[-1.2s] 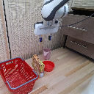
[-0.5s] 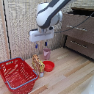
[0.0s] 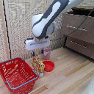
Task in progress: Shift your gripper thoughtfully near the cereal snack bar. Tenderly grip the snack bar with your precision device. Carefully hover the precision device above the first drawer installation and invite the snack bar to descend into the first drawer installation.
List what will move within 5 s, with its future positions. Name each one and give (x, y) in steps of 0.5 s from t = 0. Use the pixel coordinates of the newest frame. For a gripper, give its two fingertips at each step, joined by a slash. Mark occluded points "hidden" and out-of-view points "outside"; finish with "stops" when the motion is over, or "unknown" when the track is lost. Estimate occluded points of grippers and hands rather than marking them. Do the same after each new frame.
yellow snack bar box: (38, 66) (38, 66) (38, 67) (38, 66) (38, 63) (38, 55) (38, 44) (39, 29) (46, 12) hidden hidden
gripper: (43, 53)/(34, 55) (42, 60)/(34, 62) (42, 62)/(34, 64) (39, 62)/(36, 63) (38, 59)/(35, 59) (37, 50)/(35, 51) (37, 41)/(35, 41) (37, 27)/(35, 27) (44, 11)/(42, 11) outside outside

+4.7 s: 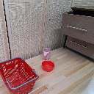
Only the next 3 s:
yellow snack bar box: hidden hidden hidden hidden (89, 0) (86, 2) (83, 9)
gripper: outside outside outside outside outside outside (84, 7)/(81, 8)

